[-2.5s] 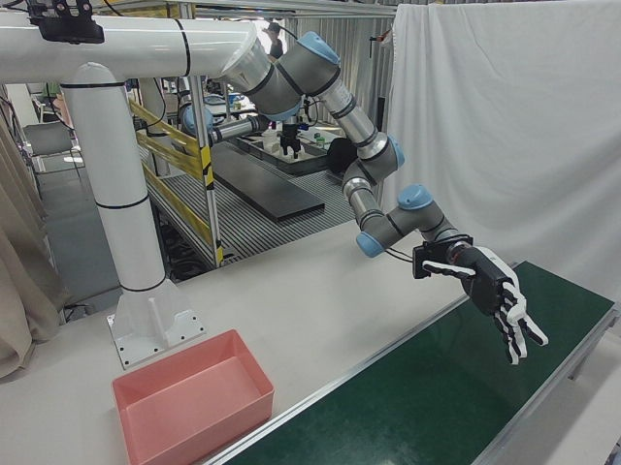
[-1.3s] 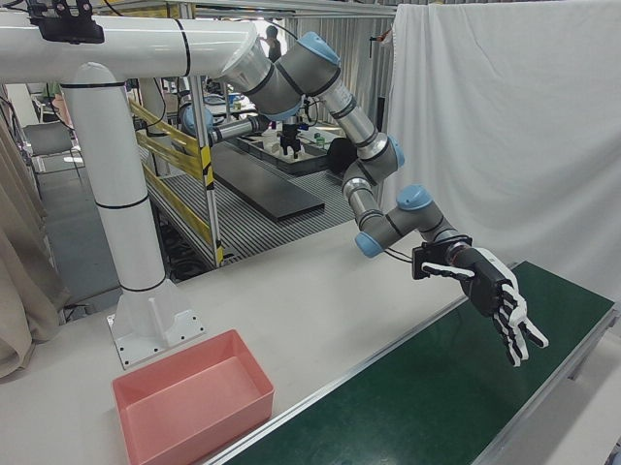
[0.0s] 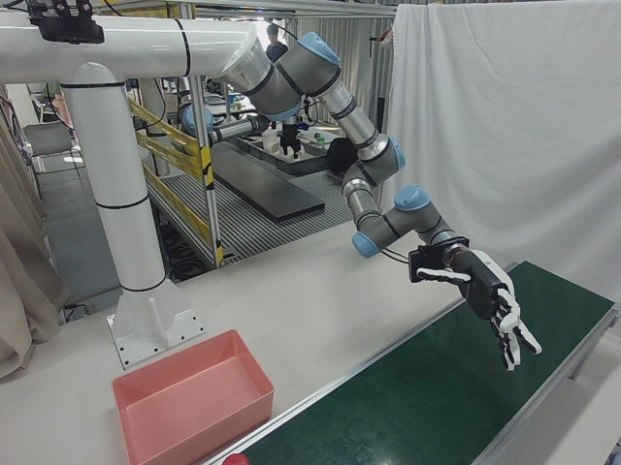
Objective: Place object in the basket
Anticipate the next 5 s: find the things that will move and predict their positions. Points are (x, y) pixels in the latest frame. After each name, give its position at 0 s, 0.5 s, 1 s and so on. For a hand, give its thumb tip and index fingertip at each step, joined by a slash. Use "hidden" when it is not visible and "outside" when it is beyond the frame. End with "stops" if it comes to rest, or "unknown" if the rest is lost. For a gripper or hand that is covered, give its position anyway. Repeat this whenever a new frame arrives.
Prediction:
clear plastic bottle with red cap: (236, 463) (262, 463) (288, 462) (311, 453) (332, 443) (350, 432) (366, 421) (377, 413) (388, 405) (398, 395) (401, 379)
five-fingered robot hand: (419, 272)/(503, 329) (406, 284)/(496, 346) (392, 297)/(489, 362) (374, 317)/(464, 391) (358, 336)/(438, 420) (355, 343)/(435, 432) (352, 348)/(430, 442) (347, 350)/(419, 440) (342, 351)/(407, 438) (357, 366)/(402, 416) (375, 381)/(392, 378)

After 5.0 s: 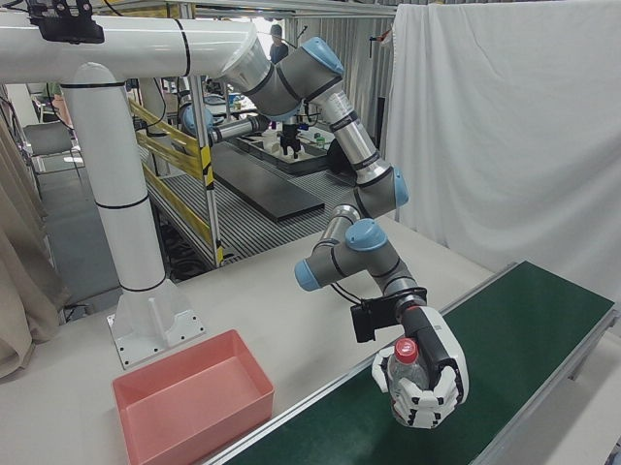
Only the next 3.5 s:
clear plastic bottle with red cap: (408, 385) (329, 322) (269, 290) (231, 292) (225, 284) (221, 298) (215, 341) (209, 384)
five-fingered robot hand: (382, 387)/(400, 384) (301, 319)/(311, 317) (239, 284)/(245, 283) (199, 286)/(205, 287) (195, 249)/(202, 279) (199, 222)/(205, 272) (211, 211)/(216, 265) (224, 201)/(226, 259)

